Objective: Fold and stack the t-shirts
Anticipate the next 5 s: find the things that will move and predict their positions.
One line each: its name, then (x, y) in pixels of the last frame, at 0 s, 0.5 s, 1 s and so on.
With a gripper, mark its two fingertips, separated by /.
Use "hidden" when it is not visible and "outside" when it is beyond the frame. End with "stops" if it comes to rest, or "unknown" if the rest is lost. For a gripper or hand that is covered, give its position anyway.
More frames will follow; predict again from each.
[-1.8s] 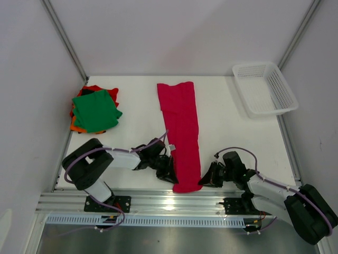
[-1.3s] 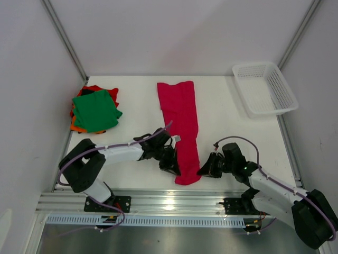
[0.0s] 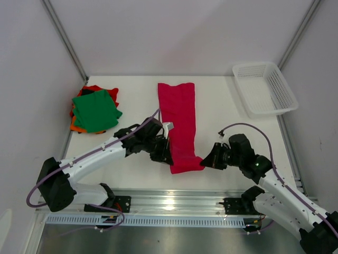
crimson t-shirt: (180, 126) (179, 123) (179, 118) (178, 116) stops
robot's left gripper: (172, 163)/(172, 163) (175, 156)/(175, 156) (173, 149)/(173, 149) (168, 133)/(168, 133) (169, 128)/(169, 128) (167, 120)/(167, 120) (168, 127)/(168, 127) (167, 129)/(167, 129) (167, 127)/(167, 127) (167, 128)/(167, 128) (167, 131)/(167, 131)
robot's right gripper: (201, 163)/(201, 163) (199, 157)/(199, 157) (196, 141)/(196, 142) (192, 122)/(192, 122) (194, 121)/(194, 121) (192, 117)/(192, 117) (193, 121)/(193, 121) (194, 124)/(194, 124) (194, 123)/(195, 123) (194, 124)/(194, 124) (194, 126)/(195, 126)

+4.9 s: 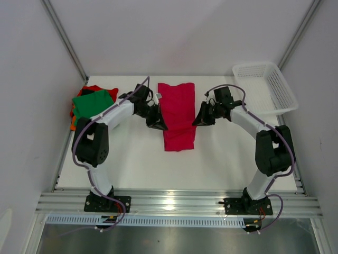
robot's left gripper: (167, 130)/(167, 130) (169, 137)/(169, 137) (172, 148)/(172, 148) (173, 151)/(173, 151) (172, 148)/(172, 148) (171, 139)/(171, 139) (170, 135)/(170, 135) (170, 141)/(170, 141) (171, 143)/(171, 143) (166, 143)/(176, 139) (166, 145)/(176, 141)
robot's right gripper: (194, 124)/(194, 124) (196, 130)/(196, 130) (197, 144)/(197, 144) (196, 151)/(196, 151) (195, 149)/(195, 149) (193, 137)/(193, 137) (192, 135)/(192, 135) (192, 137)/(192, 137) (190, 129)/(190, 129) (188, 128)/(196, 129) (189, 131)/(196, 132)

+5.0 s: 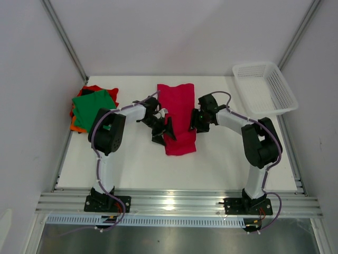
crimson t-shirt: (178, 118) (178, 118) (177, 119) (177, 119) (177, 119) (177, 118) (177, 117) (176, 112) (176, 111) (176, 112) (176, 114)
robot's left gripper: (166, 145)/(176, 141) (165, 146)/(175, 142) (162, 133)/(172, 129) (163, 129)/(173, 125) (160, 130)/(169, 125) (158, 131)/(167, 126) (155, 131)/(165, 125) (154, 134)/(163, 129) (154, 130)/(163, 125) (155, 122)/(163, 117) (139, 102)/(149, 98)
robot's right gripper: (189, 130)/(196, 132) (188, 131)/(195, 132) (185, 144)/(193, 146) (178, 154)/(186, 153) (173, 144)/(179, 137) (181, 148)/(184, 141) (181, 147)/(184, 141) (176, 136)/(178, 129) (177, 124)/(179, 118) (179, 113)/(180, 108) (186, 101)/(191, 98)

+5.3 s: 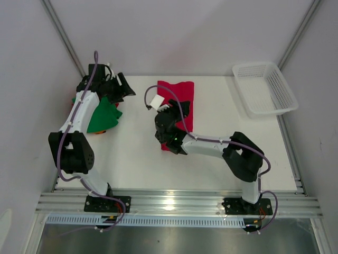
crimson t-shirt: (176, 115) (176, 115) (176, 115) (176, 115) (176, 115) (176, 115) (176, 118) (177, 127) (178, 131) stops
robot's left gripper: (124, 100)/(135, 94) (122, 103)/(133, 98) (121, 108)/(134, 103) (126, 115)/(138, 110) (124, 115)/(136, 109) (122, 114)/(135, 109) (121, 113)/(134, 108) (123, 111)/(136, 106) (127, 110)/(139, 104) (148, 157)/(157, 150) (148, 166)/(157, 158)
robot's right gripper: (182, 104)/(189, 101) (177, 113)/(189, 108) (201, 124)/(214, 126) (189, 150)/(199, 154) (179, 148)/(188, 153) (178, 147)/(182, 150) (181, 150)/(181, 150) (182, 160)/(182, 160) (187, 168)/(187, 168) (186, 170)/(186, 170) (183, 169)/(183, 169)

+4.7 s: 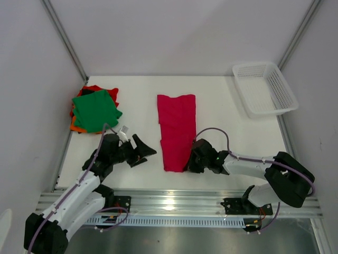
crimson t-shirt: (177, 132) (177, 131) (177, 130) (177, 129) (177, 129) (177, 128) (177, 127) (178, 118) (178, 115) (178, 112) (177, 110)
robot's left gripper: (147, 159)/(156, 152) (151, 173)/(160, 164) (162, 168)/(173, 161) (165, 164)/(174, 157) (163, 167)/(174, 160) (169, 168)/(178, 162) (173, 164)/(173, 164) (177, 144)/(177, 144) (176, 125)/(176, 125) (176, 122)/(176, 122) (175, 112)/(175, 112)
robot's right gripper: (184, 170)/(184, 170) (181, 167)/(181, 167) (181, 164)/(181, 164) (183, 163)/(183, 163) (183, 162)/(183, 162) (183, 161)/(183, 161) (183, 160)/(183, 160) (185, 149)/(185, 149) (192, 120)/(192, 120) (192, 118)/(192, 118) (191, 109)/(191, 109)

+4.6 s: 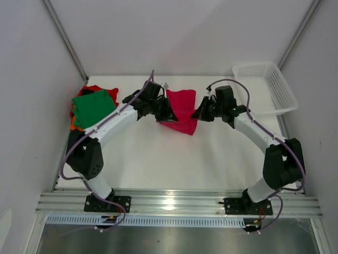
crimson t-shirt: (178, 111) (176, 110) (176, 108) (176, 108) (176, 108) (176, 108) (175, 107) (174, 104) stops
robot's left gripper: (176, 120)/(176, 120) (174, 109)/(174, 109) (172, 99)/(172, 99) (173, 100)/(173, 100) (172, 104)/(172, 104) (173, 102)/(173, 102) (172, 94)/(172, 94) (159, 94)/(165, 85) (158, 102)/(165, 93) (146, 84)/(153, 76) (142, 91)/(147, 87)
robot's right gripper: (193, 117)/(193, 117) (190, 105)/(190, 105) (186, 94)/(186, 94) (187, 96)/(187, 96) (187, 100)/(187, 100) (188, 98)/(188, 98) (187, 93)/(187, 93) (195, 90)/(202, 92) (190, 95)/(196, 97) (169, 99)/(175, 100) (166, 105)/(172, 107)

